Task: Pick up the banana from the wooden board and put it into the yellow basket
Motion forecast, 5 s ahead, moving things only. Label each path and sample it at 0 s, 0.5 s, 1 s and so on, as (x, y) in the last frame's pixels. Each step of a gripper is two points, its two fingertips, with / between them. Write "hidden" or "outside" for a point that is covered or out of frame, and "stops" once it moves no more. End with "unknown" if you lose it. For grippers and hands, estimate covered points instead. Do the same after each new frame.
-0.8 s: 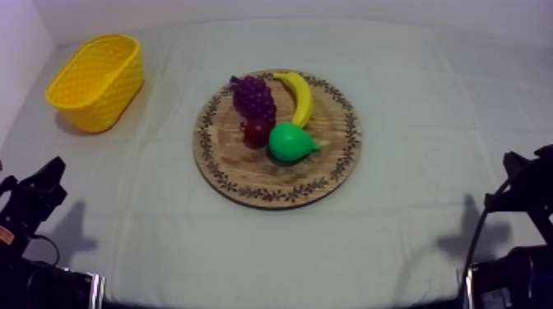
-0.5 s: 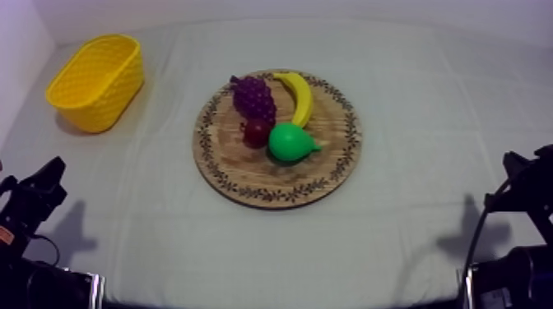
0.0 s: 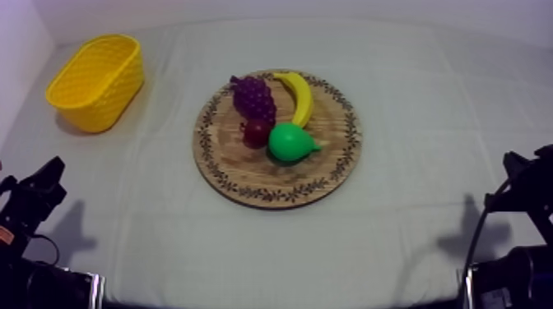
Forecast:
robot's left gripper: (62, 162)/(62, 162) (61, 162)/(61, 162) (58, 151)/(58, 151) (43, 70)/(43, 70) outside outside (276, 34)/(285, 34) (268, 65)/(318, 65) (277, 78)/(323, 80) (283, 98)/(324, 99) (293, 104)/(315, 104)

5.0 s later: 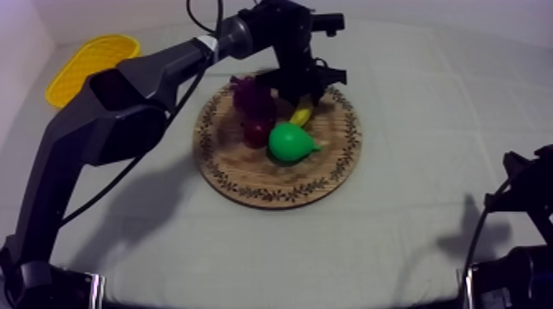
yellow toy banana: (303, 98) (304, 64) (200, 1) (120, 30) (91, 59) hidden hidden hidden hidden hidden hidden
robot's left gripper: (293, 104)/(315, 104) (293, 63)/(314, 63) outside (104, 19)/(122, 15) (78, 56)/(96, 50) (70, 53)/(101, 43) (42, 33)/(54, 27) (27, 79)/(28, 79) (53, 163)/(53, 163) (48, 164)/(48, 164) (46, 163)/(46, 163)

